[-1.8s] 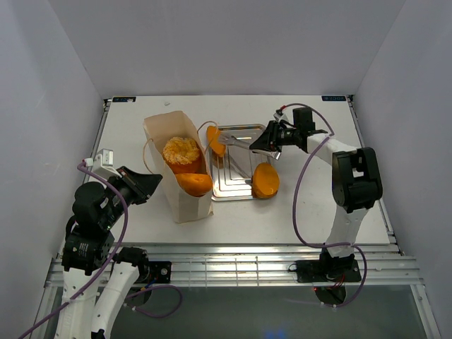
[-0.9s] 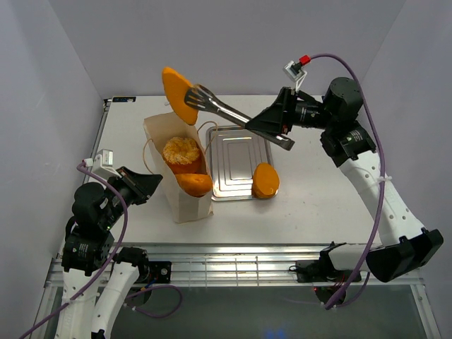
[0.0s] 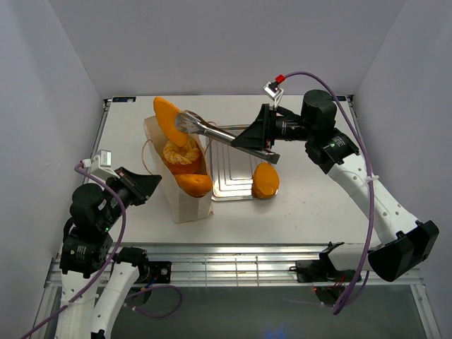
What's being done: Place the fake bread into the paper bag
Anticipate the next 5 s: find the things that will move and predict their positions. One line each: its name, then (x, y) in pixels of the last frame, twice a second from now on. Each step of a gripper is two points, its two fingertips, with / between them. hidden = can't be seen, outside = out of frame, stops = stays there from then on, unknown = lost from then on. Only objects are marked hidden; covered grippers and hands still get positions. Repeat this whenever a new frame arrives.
orange croissant-shaped bread: (171, 121) (168, 125) (168, 126) (162, 144) (178, 167) stops
orange and white bread roll: (266, 180) (266, 180) (266, 180) (266, 180) (266, 180) (266, 180) (266, 180) (266, 180) (264, 180) (252, 181) (251, 180)
metal tongs: (226, 137) (223, 138) (223, 138) (213, 141) (221, 140) (261, 137) (294, 171) (299, 189) (289, 191) (271, 188) (266, 165)
robot's right gripper: (230, 143)/(232, 143) (227, 144)/(229, 145) (227, 144)/(229, 145) (216, 148)/(220, 146) (222, 145)/(227, 143) (292, 109)/(298, 109) (297, 175)/(304, 179) (295, 189)/(303, 194) (285, 194)/(291, 200) (271, 190)/(275, 195) (262, 162)/(266, 165)

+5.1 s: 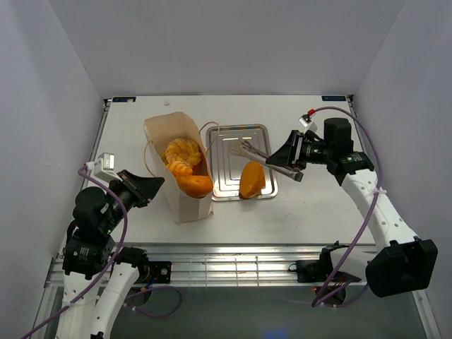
orange and white bread roll: (251, 179) (250, 179) (241, 178) (226, 174) stops
metal tongs: (266, 160) (295, 183) (277, 198) (266, 173) (265, 175) (265, 180) (264, 185) (263, 188) stops
robot's right gripper: (266, 160)/(271, 163) (292, 187)/(299, 189) (275, 199)/(280, 201) (265, 174)/(270, 176) (266, 178)/(272, 181) (268, 184)/(273, 190) (266, 184)/(270, 192) (266, 186)/(270, 194) (265, 182)/(268, 191) stops

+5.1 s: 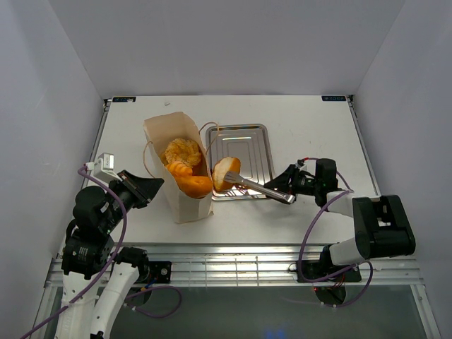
metal tongs: (259, 188) (259, 188) (259, 188) (258, 189) (258, 189) (262, 181) (264, 179) (268, 193) (266, 201) (263, 202) (262, 204)
robot's right gripper: (264, 184)/(266, 194) (264, 182)/(265, 191) (264, 184)/(266, 193) (262, 186)/(263, 193) (262, 186)/(263, 191) (264, 181)/(264, 184) (266, 177)/(267, 178) (268, 196)/(271, 197) (265, 204)/(272, 205) (261, 206)/(273, 205) (259, 209)/(274, 207)

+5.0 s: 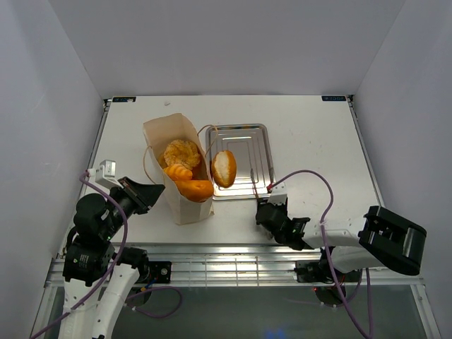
metal tongs: (262, 204) (262, 204) (274, 184) (252, 196) (257, 209) (258, 206) (253, 197) (252, 195) (251, 194) stops
robot's right gripper: (259, 209)/(274, 207) (260, 209)/(263, 209) (272, 187)/(275, 187) (251, 199)/(254, 200) (256, 210)/(259, 215) (256, 206)/(259, 213) (252, 197)/(256, 205) (250, 193)/(253, 202) (252, 194)/(254, 203) (251, 192)/(254, 202) (249, 191)/(252, 200)

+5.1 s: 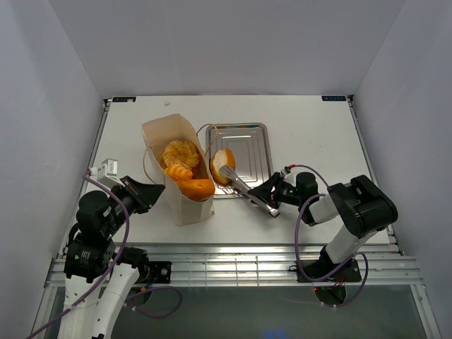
orange and white bread roll: (222, 167) (222, 159) (222, 151) (230, 111) (216, 97) (192, 114) (175, 131) (176, 136) (171, 140) (161, 151) (162, 153)
metal tongs: (249, 191) (249, 186) (249, 181) (261, 156) (259, 145) (244, 155) (230, 165) (226, 165) (225, 164) (227, 156) (267, 110)
robot's right gripper: (248, 191)/(251, 199) (248, 189)/(251, 193) (249, 183)/(251, 186) (261, 163)/(263, 164) (263, 149)/(265, 147) (235, 179)/(236, 176) (231, 171)/(234, 170) (226, 171)/(230, 171) (226, 169)/(230, 169) (229, 169)/(233, 168) (259, 116)/(264, 114)

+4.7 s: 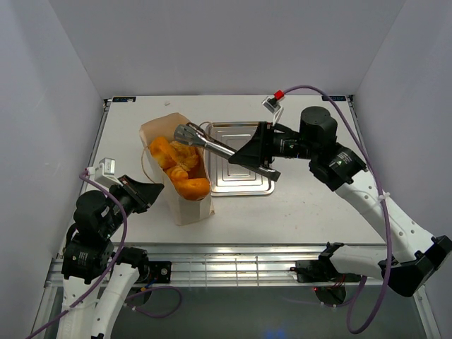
orange croissant-shaped bread: (177, 173) (177, 173) (177, 174) (177, 174) (177, 175) (177, 175) (177, 175) (176, 176) (171, 175) (167, 159) (153, 157)
orange and white bread roll: (162, 153) (162, 153) (162, 153) (162, 153) (162, 154) (162, 155) (162, 155) (160, 155) (158, 155) (159, 138) (152, 135)
metal tongs: (227, 152) (285, 97) (321, 150) (315, 161) (311, 169) stops
paper bag: (177, 169) (177, 169) (177, 169) (177, 169) (177, 169) (177, 169) (177, 169) (177, 171) (175, 172) (176, 158) (166, 153)
round seeded bun: (182, 155) (182, 155) (182, 155) (182, 155) (182, 155) (181, 156) (181, 156) (180, 157) (178, 158) (176, 145) (163, 141)
smooth orange bread loaf: (192, 189) (192, 189) (192, 189) (192, 190) (192, 191) (194, 189) (194, 189) (192, 189) (186, 185) (179, 170) (152, 167)
robot's left gripper: (162, 183)/(162, 183) (160, 182)/(161, 182) (161, 183)/(162, 183) (162, 184)/(163, 183) (159, 178)/(159, 178) (158, 176)/(159, 176) (157, 177)/(158, 176) (153, 171)/(153, 170) (147, 147)/(148, 147) (143, 129)/(144, 129) (133, 120)/(135, 120)
robot's right gripper: (228, 159)/(233, 157) (287, 99)/(294, 99) (318, 153)/(325, 159) (311, 161)/(319, 166) (302, 170)/(317, 177) (273, 141)/(292, 144) (212, 114)/(220, 111) (189, 131)/(191, 130) (173, 117)/(173, 117) (168, 105)/(168, 105) (167, 104)/(168, 104)

